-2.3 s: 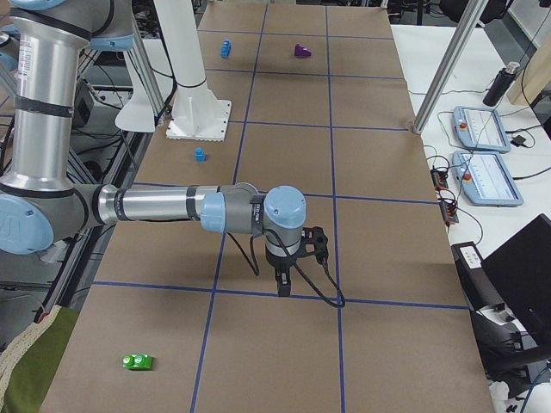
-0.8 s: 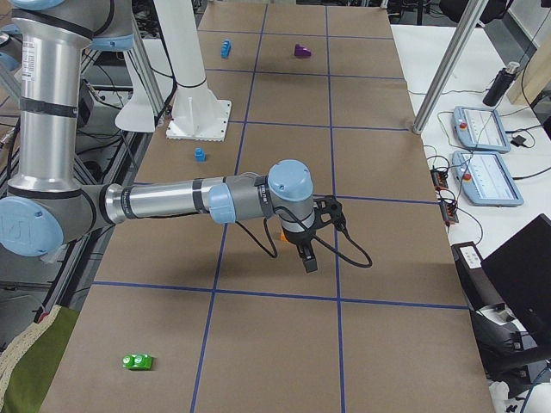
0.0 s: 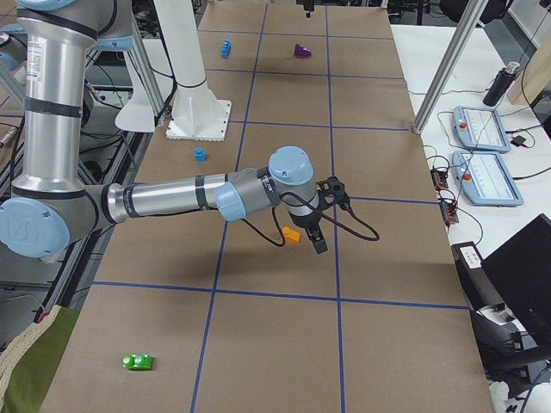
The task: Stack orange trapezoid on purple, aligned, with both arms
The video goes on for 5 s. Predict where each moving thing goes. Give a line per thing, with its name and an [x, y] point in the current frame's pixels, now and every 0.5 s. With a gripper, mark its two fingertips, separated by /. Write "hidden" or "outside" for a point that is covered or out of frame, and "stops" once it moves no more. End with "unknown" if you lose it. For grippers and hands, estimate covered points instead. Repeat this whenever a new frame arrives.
purple trapezoid block: [302, 52] [302, 52] [302, 52] [302, 52] [302, 52] [302, 52] [306, 54] [310, 57] [304, 76] [296, 98] [290, 113]
robot's left gripper: [316, 11]/[312, 17] [310, 29]/[308, 37] [306, 40]/[303, 48] [307, 43]/[304, 52] [307, 47]/[305, 53] [307, 49]/[306, 53] [308, 49]/[307, 52] [314, 54]/[314, 57] [309, 75]/[308, 78] [297, 97]/[296, 101] [292, 112]/[291, 117]

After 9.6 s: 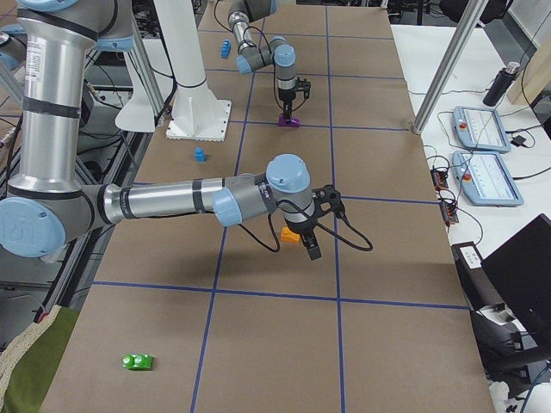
orange trapezoid block: [290, 235] [290, 235] [290, 235] [290, 235] [290, 235] [290, 235] [292, 231] [294, 226] [306, 197] [312, 158] [301, 130]
robot's left gripper: [292, 116]/[291, 123] [296, 105]/[294, 116] [299, 68]/[293, 79] [309, 31]/[301, 40] [315, 17]/[305, 26] [315, 17]/[305, 25] [315, 17]/[305, 25] [314, 17]/[305, 25] [313, 12]/[305, 21] outside outside
robot's right gripper: [303, 229]/[314, 255] [304, 227]/[314, 254] [304, 211]/[307, 237] [296, 199]/[296, 222] [293, 212]/[291, 234] [292, 221]/[291, 242] [288, 227]/[287, 243] [289, 229]/[289, 237] [305, 198]/[306, 205] [313, 146]/[313, 152] [298, 115]/[298, 121]

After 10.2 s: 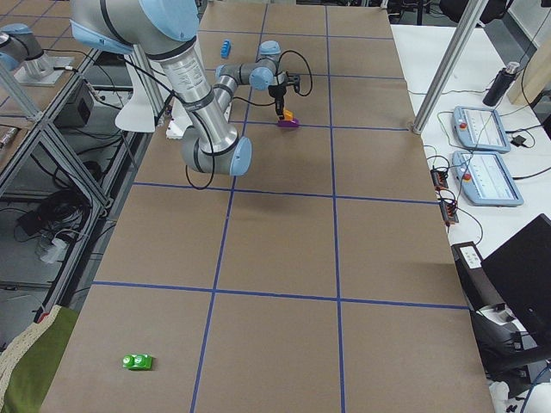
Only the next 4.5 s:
robot's right gripper: [282, 116]/[282, 120] [282, 109]/[282, 121] [296, 104]/[296, 117] [324, 123]/[329, 139] [329, 183]/[337, 204] [292, 247]/[298, 276] [259, 274]/[259, 305] stops

